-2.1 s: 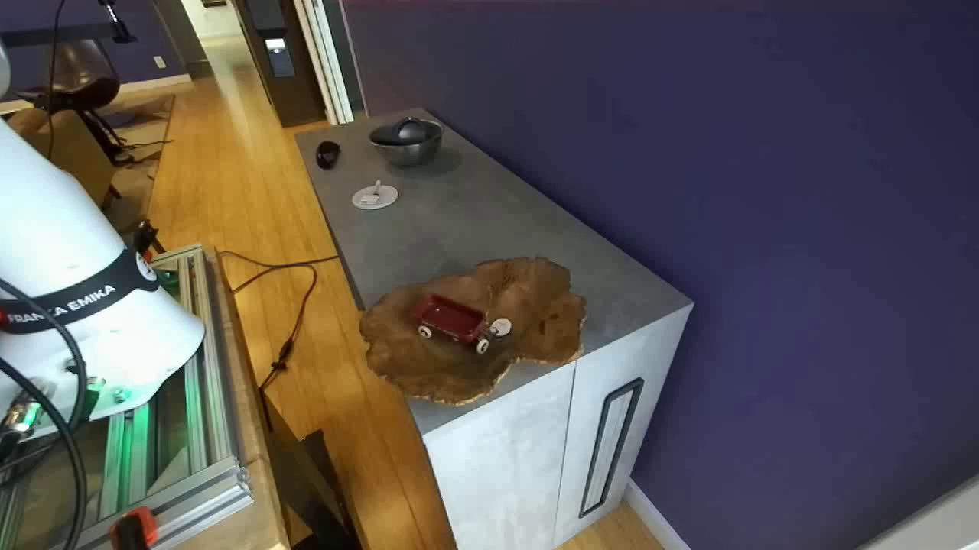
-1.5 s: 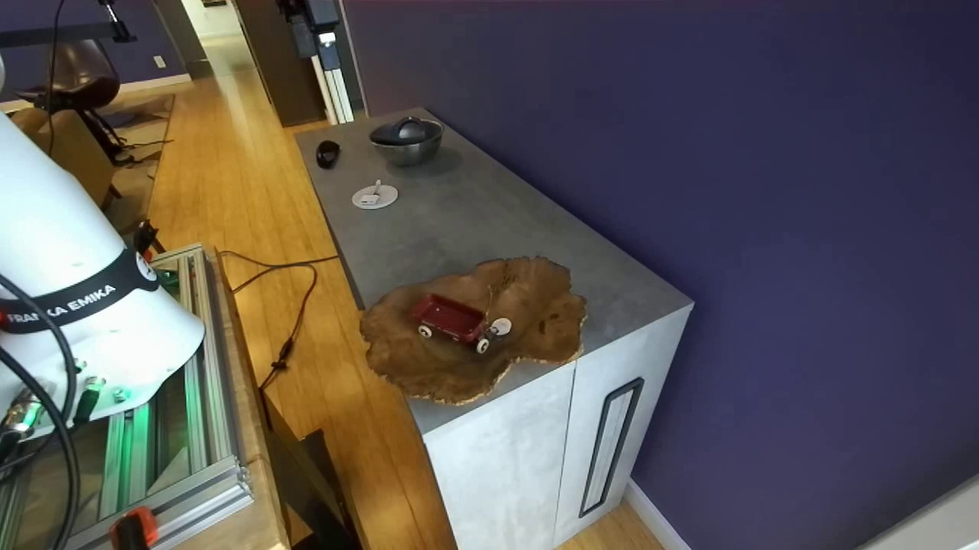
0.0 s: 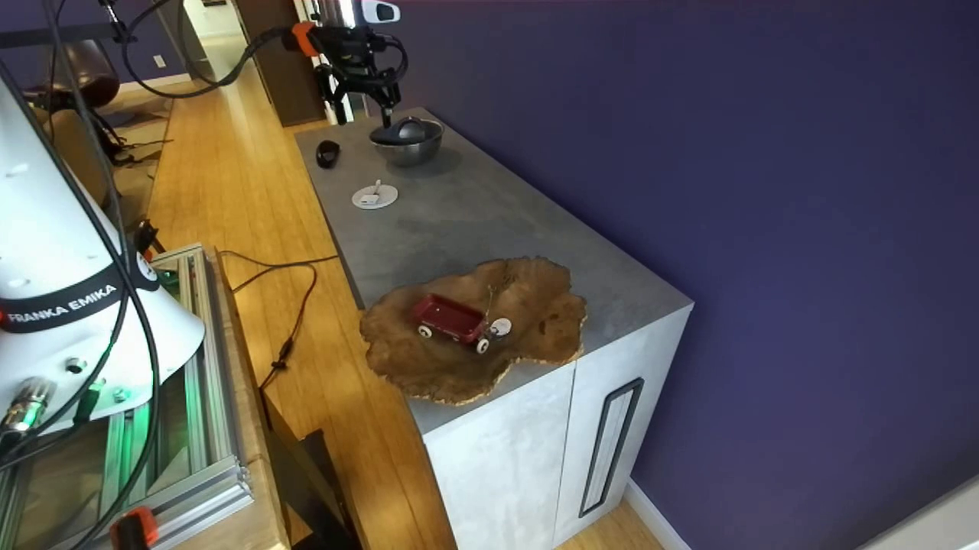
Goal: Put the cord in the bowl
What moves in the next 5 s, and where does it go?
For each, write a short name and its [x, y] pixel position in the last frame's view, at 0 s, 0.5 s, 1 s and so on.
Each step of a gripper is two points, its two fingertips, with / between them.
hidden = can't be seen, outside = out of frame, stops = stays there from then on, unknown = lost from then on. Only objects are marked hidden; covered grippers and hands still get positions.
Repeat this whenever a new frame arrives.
gripper: [387, 127]/[346, 125] [381, 151]/[341, 150] [387, 165]/[352, 164] [383, 181]/[366, 182] [378, 182]/[364, 185] [385, 187]/[375, 189] [383, 188]/[375, 190] [383, 186]/[375, 188] [377, 183]/[367, 185] [378, 185]/[370, 187] [382, 187]/[374, 189]

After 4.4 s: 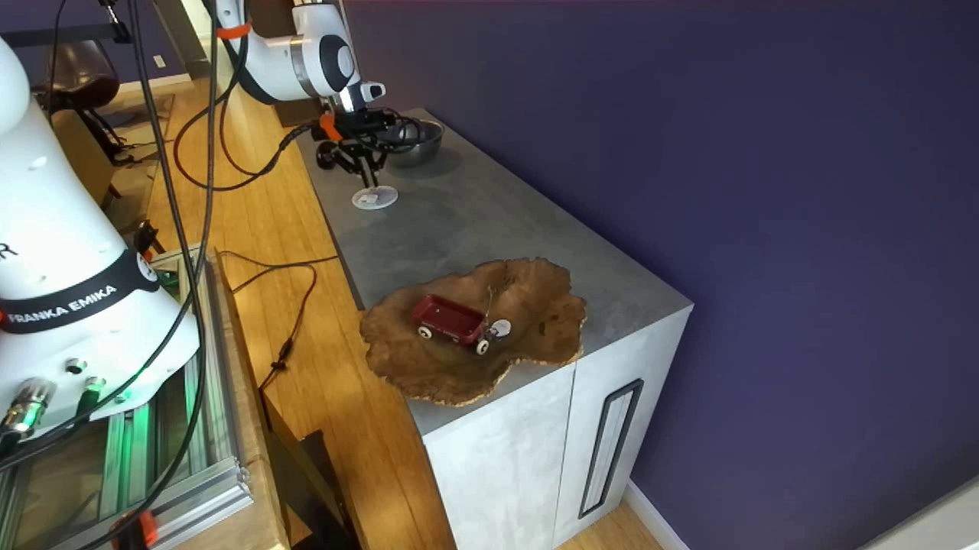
small white cord: [370, 194] [371, 194] [371, 194] [372, 194] [372, 194] [374, 195] [368, 163] [366, 133] [376, 115] [405, 102] [408, 109]
gripper: [376, 185]/[368, 186] [383, 187]/[373, 189] [383, 186]/[370, 188] [379, 183]/[363, 186] [382, 188]/[370, 191] [379, 189]/[376, 190] [372, 174]/[370, 175] [364, 116]/[362, 117] [379, 114]/[378, 114] [402, 98]/[401, 99] [404, 101]/[397, 108]

